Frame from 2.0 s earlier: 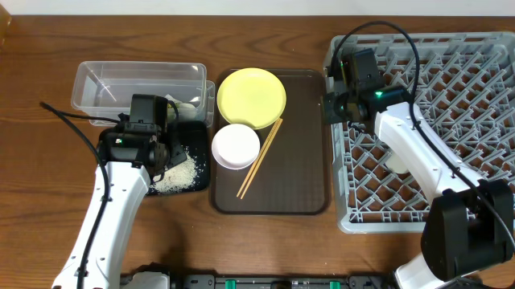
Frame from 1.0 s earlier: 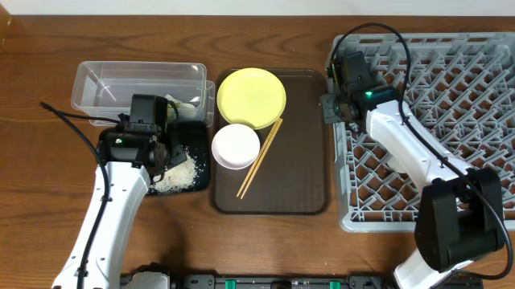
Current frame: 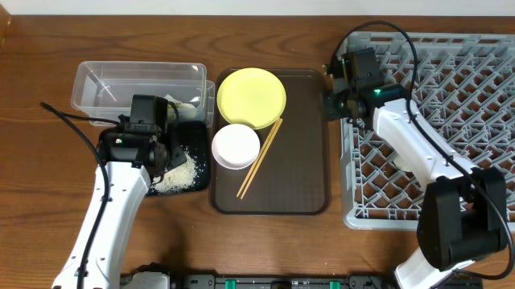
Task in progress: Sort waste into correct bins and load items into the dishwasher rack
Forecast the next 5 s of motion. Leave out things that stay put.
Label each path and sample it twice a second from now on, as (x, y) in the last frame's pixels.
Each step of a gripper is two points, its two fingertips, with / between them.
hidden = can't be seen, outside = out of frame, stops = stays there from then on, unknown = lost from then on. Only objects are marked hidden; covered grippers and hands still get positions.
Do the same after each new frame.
pink bowl: (236, 146) (236, 146) (239, 149) (286, 118) (362, 65) (412, 36) (421, 41) (430, 46) (420, 58) (405, 73) (407, 72)
robot's left gripper: (153, 167)/(172, 156) (129, 179)/(154, 164) (129, 179)/(154, 164) (131, 178)/(156, 163) (132, 176)/(157, 161) stops
robot's right gripper: (314, 104)/(327, 102) (260, 132)/(274, 126) (258, 144)/(262, 143) (286, 117)/(286, 117) (392, 58)/(392, 58) (485, 27)/(485, 27) (472, 46)/(472, 46) (448, 50)/(448, 50) (436, 64)/(441, 63) (398, 80)/(421, 77) (306, 109)/(324, 104)

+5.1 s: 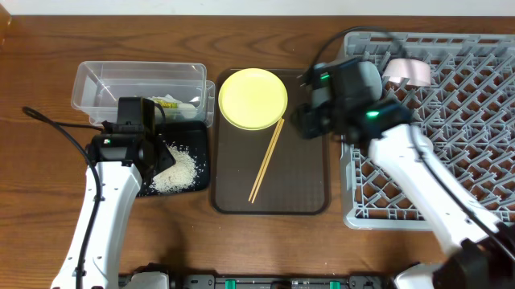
wooden chopstick: (268, 161) (268, 161) (282, 162) (295, 163) (343, 139) (362, 143) hidden hidden hidden hidden hidden
wooden chopstick: (265, 160) (265, 160) (257, 160) (249, 161) (249, 161) (249, 161) (249, 161) (249, 161) (251, 162) (253, 164) (278, 157)
robot's right gripper: (290, 119)/(307, 114) (266, 158)/(282, 156) (275, 161)/(284, 161) (298, 158)/(298, 158) (343, 121)/(343, 121) (362, 138)/(362, 138) (354, 138)/(365, 138) (309, 109)/(323, 107) (246, 149)/(258, 145) (249, 161)/(262, 158) (281, 159)/(282, 159)

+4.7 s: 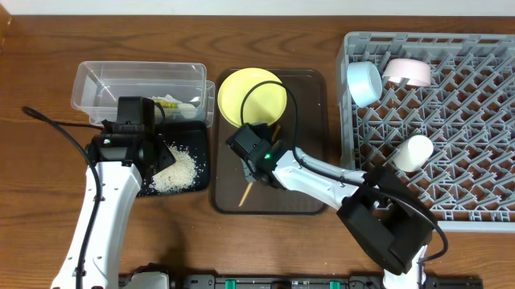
wooden chopstick: (260, 165) (291, 151) (328, 137) (355, 139) (358, 152) (361, 165) stops
yellow plate: (253, 99) (252, 99) (252, 99) (252, 99) (252, 99) (252, 99) (253, 100) (260, 109) (290, 102) (327, 103) (374, 116)
robot's right gripper: (258, 163)/(267, 161) (293, 156)/(293, 156) (328, 126)/(328, 126) (365, 133)/(365, 133) (354, 132)/(368, 131) (305, 88)/(325, 85) (270, 110)/(288, 109) (291, 120)/(295, 120) (315, 114)/(315, 114) (400, 85)/(400, 85) (456, 95)/(456, 95)

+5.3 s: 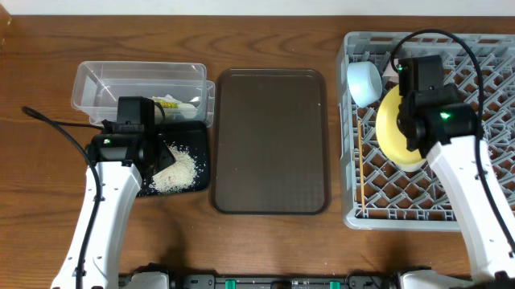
robot's left gripper: (135, 174)/(159, 158) (138, 171)/(167, 153) (147, 174)/(181, 160) (164, 175)/(201, 170) (158, 172)/(201, 168) stops
robot's right gripper: (442, 103)/(442, 103) (398, 106)/(424, 107) (401, 118)/(435, 126) (388, 154)/(431, 160) (386, 168)/(430, 174) (386, 168)/(430, 174) (388, 163)/(434, 165) (375, 163)/(423, 156) (371, 166)/(416, 161) stops

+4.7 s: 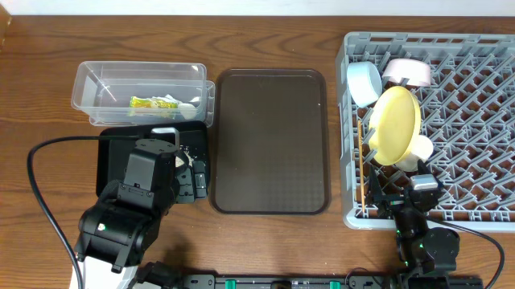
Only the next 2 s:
robot's left gripper: (157, 172)/(200, 167) (157, 172)/(200, 167) (144, 173)/(185, 165) (143, 165)/(180, 159) (145, 166)/(184, 163)

